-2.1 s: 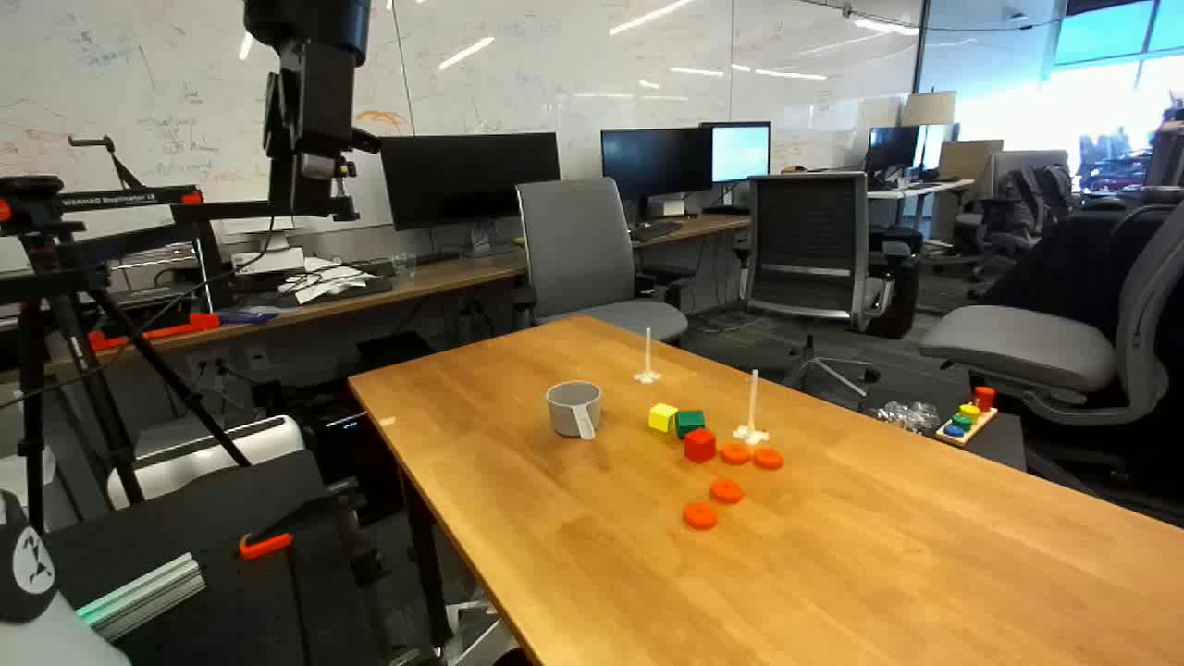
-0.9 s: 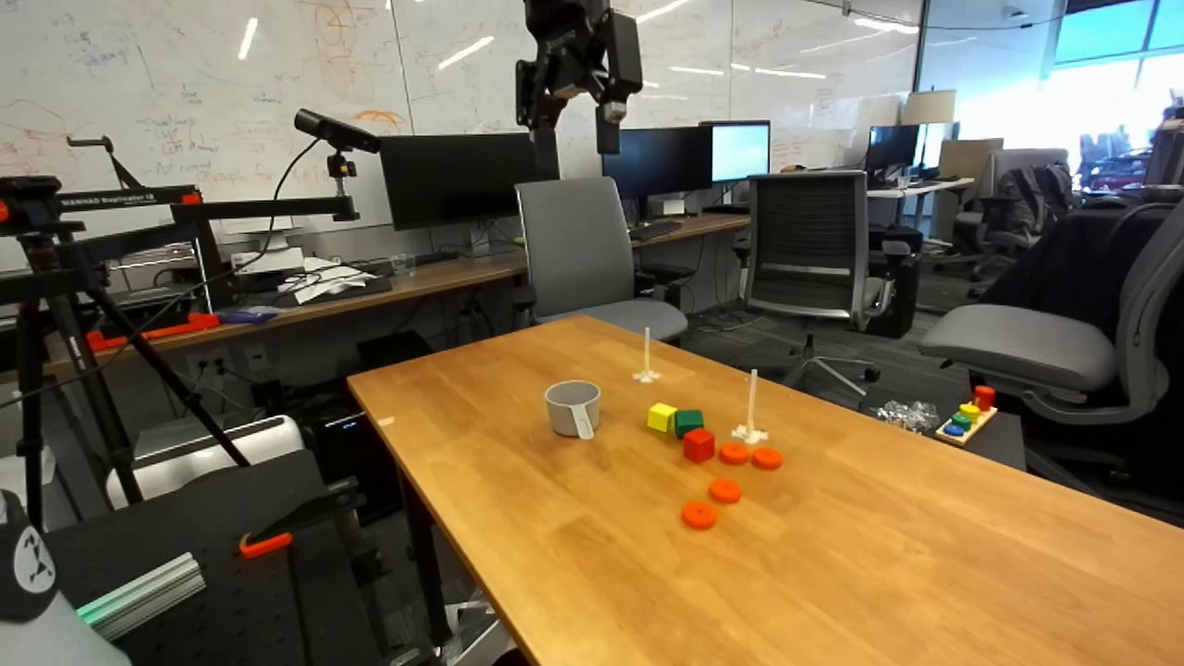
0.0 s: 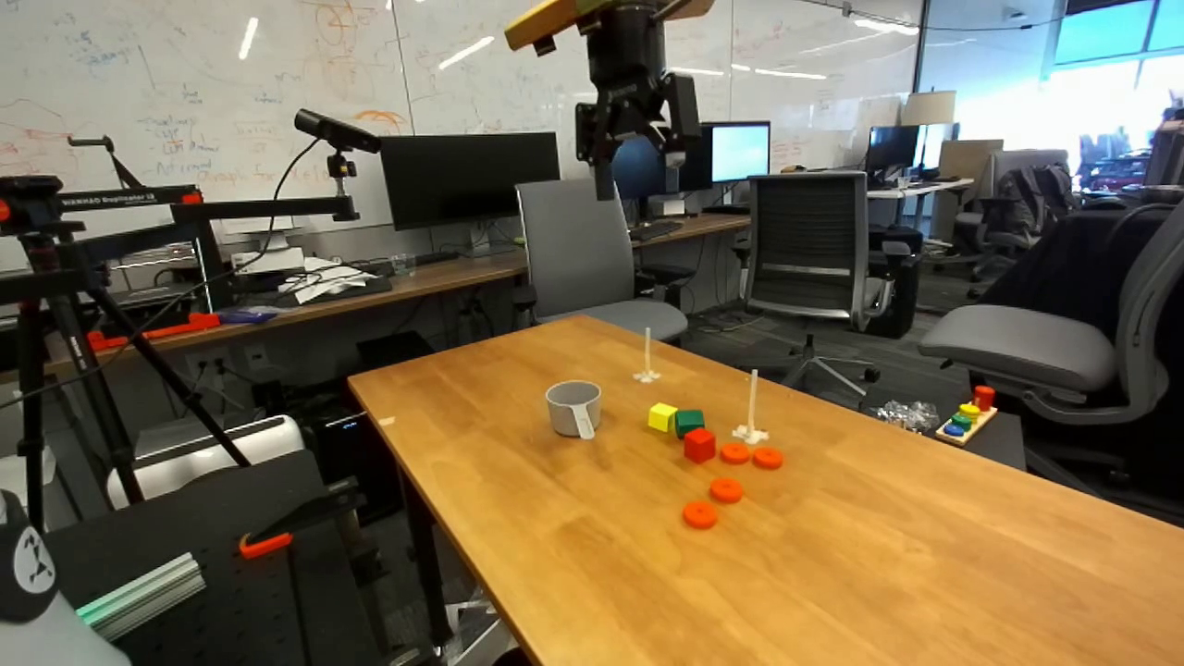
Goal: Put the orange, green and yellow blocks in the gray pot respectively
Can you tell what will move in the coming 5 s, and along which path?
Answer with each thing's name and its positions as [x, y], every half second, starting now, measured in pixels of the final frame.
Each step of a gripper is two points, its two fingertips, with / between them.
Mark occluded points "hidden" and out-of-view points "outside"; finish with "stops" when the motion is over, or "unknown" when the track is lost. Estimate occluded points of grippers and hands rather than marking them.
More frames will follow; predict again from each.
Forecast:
orange block: [699, 446] [699, 446] [699, 446] [699, 446] [699, 446] [699, 446] [701, 446] [703, 448] [700, 411] [698, 373] [648, 358]
gripper: [671, 195]/[611, 202] [693, 258]/[638, 255] [702, 280]/[647, 275] [714, 384]/[661, 369] [723, 418]/[672, 400] [722, 434]/[673, 416] [725, 442]/[676, 424] [725, 457]/[692, 443] [726, 458]/[709, 450] [706, 382]/[690, 375] [654, 324]/[641, 316]

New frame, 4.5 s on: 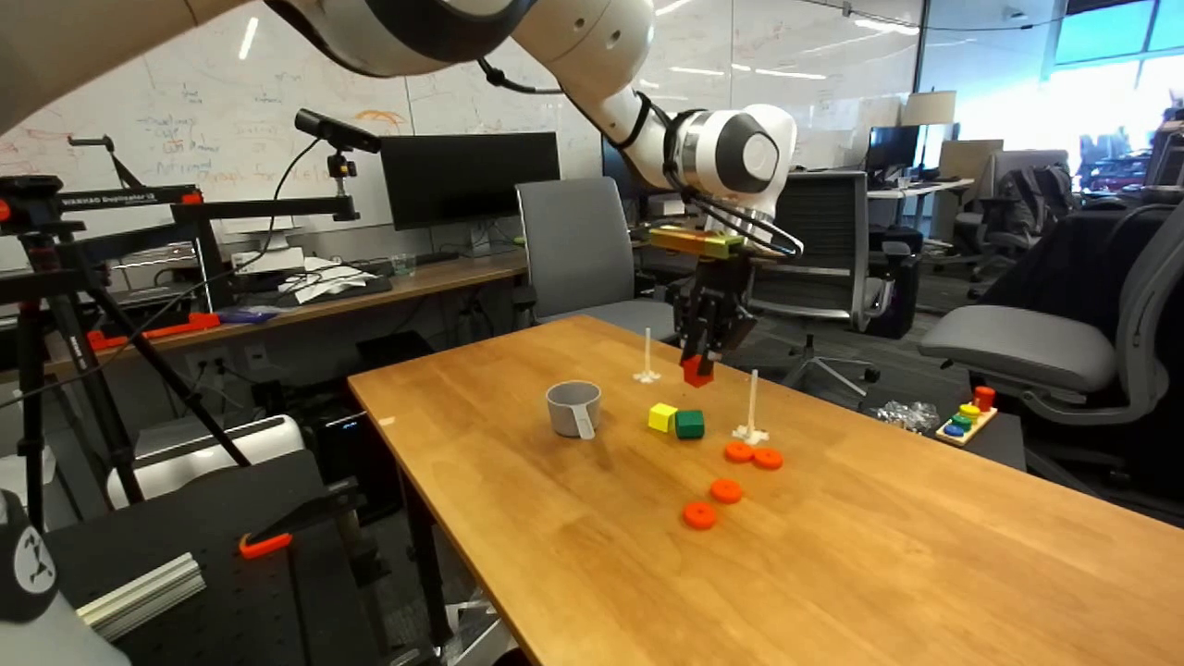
orange block: [697, 370] [644, 357] [594, 349] [577, 382] [575, 405] stops
gripper: [704, 375]/[688, 368] [650, 325]/[637, 316] [596, 359]/[585, 348] [583, 371]/[565, 352] [639, 379]/[601, 355] [698, 379]/[645, 369] [710, 376]/[661, 364] [706, 376]/[659, 362] [703, 400]/[658, 384] [707, 410]/[663, 393] [703, 406]/[669, 381]

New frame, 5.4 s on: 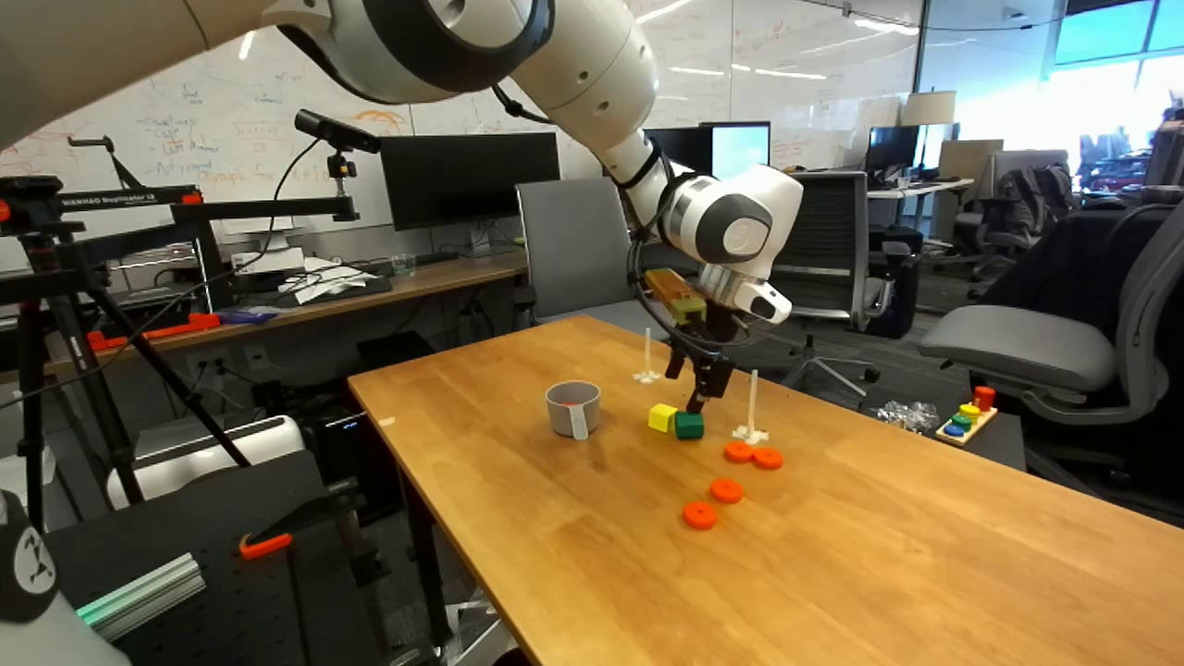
green block: [688, 426] [685, 426] [682, 427] [679, 427] [678, 426] [678, 427] [673, 412] [653, 366] [624, 335] [588, 320] [566, 348]
gripper: [692, 413]/[671, 381] [675, 417]/[664, 386] [661, 416]/[652, 385] [674, 423]/[664, 392] [677, 435]/[665, 403] [686, 446]/[673, 417] [692, 443]/[684, 428] [675, 400]/[666, 386] [634, 320]/[624, 308] [595, 330]/[587, 317] [570, 359]/[562, 346]

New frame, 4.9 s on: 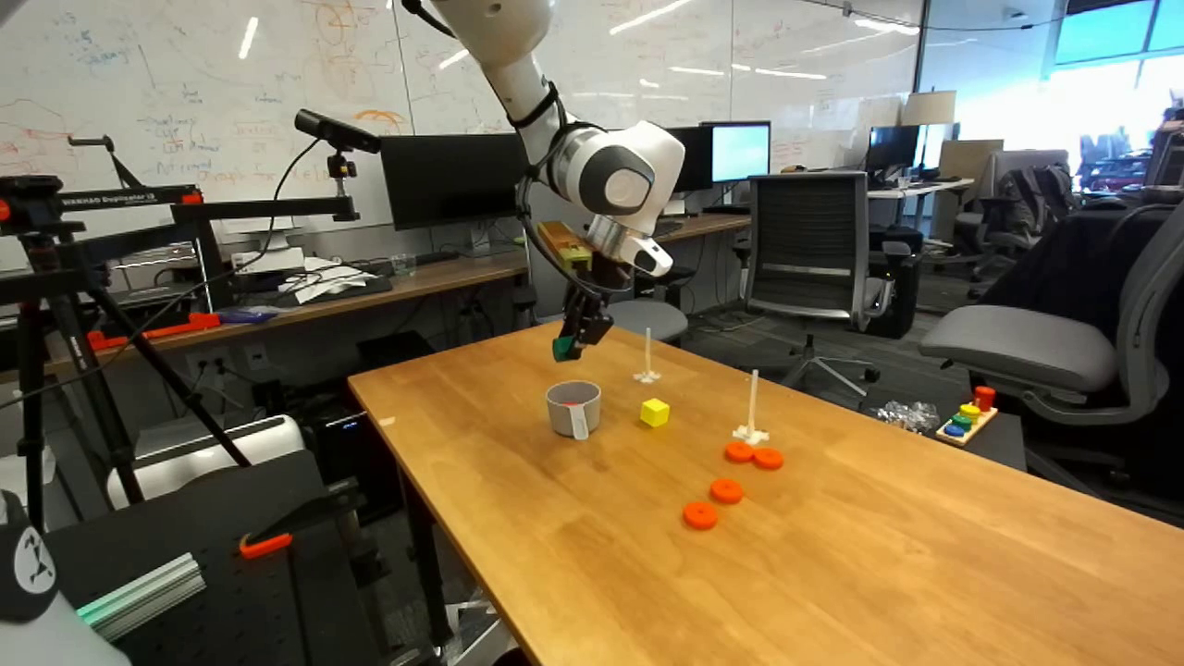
green block: [566, 348] [563, 353] [583, 392] stops
yellow block: [655, 413] [655, 413] [655, 413] [655, 413] [655, 413] [655, 413] [655, 413] [653, 413] [655, 399] [653, 361] [628, 326]
gripper: [572, 359]/[564, 345] [568, 364]/[560, 350] [584, 378]/[571, 353] [604, 388]/[578, 362] [654, 373]/[614, 358] [680, 382]/[639, 367] [685, 404]/[645, 388] [674, 414]/[640, 399] [665, 415]/[650, 406] [672, 364]/[657, 356] [644, 326]/[631, 317]

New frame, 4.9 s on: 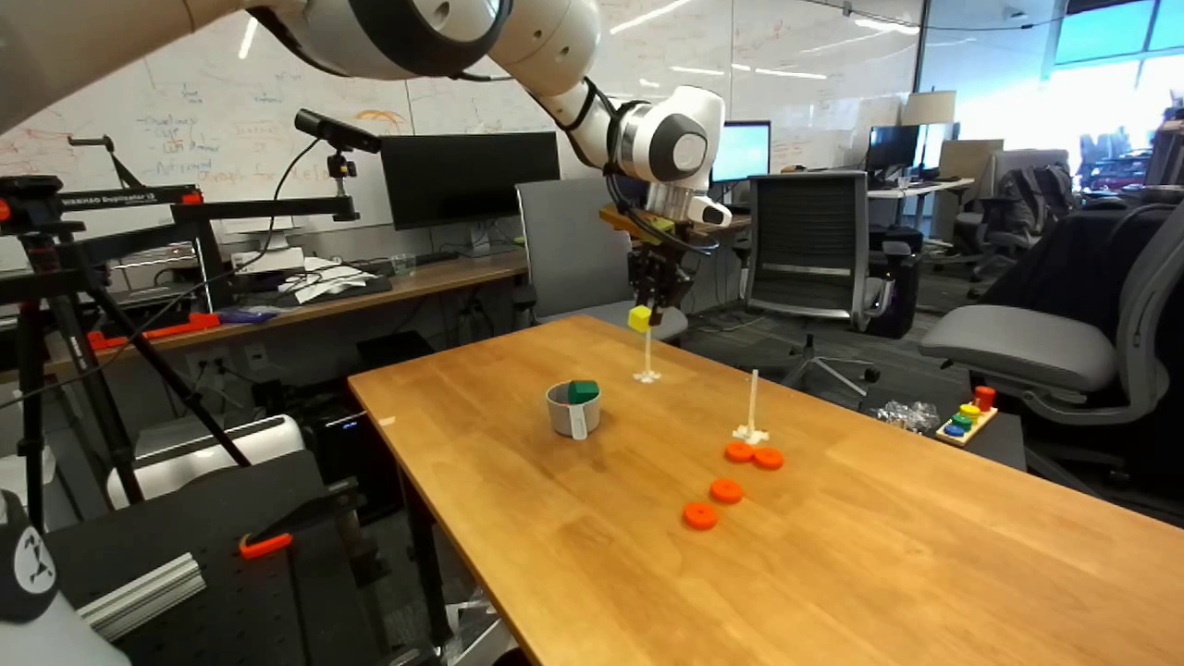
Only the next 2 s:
yellow block: [640, 318] [596, 345] [572, 363] [568, 368] [564, 372]
gripper: [655, 326]/[641, 317] [608, 355]/[597, 344] [584, 373]/[573, 361] [573, 374]/[563, 362] [578, 381]/[568, 369]

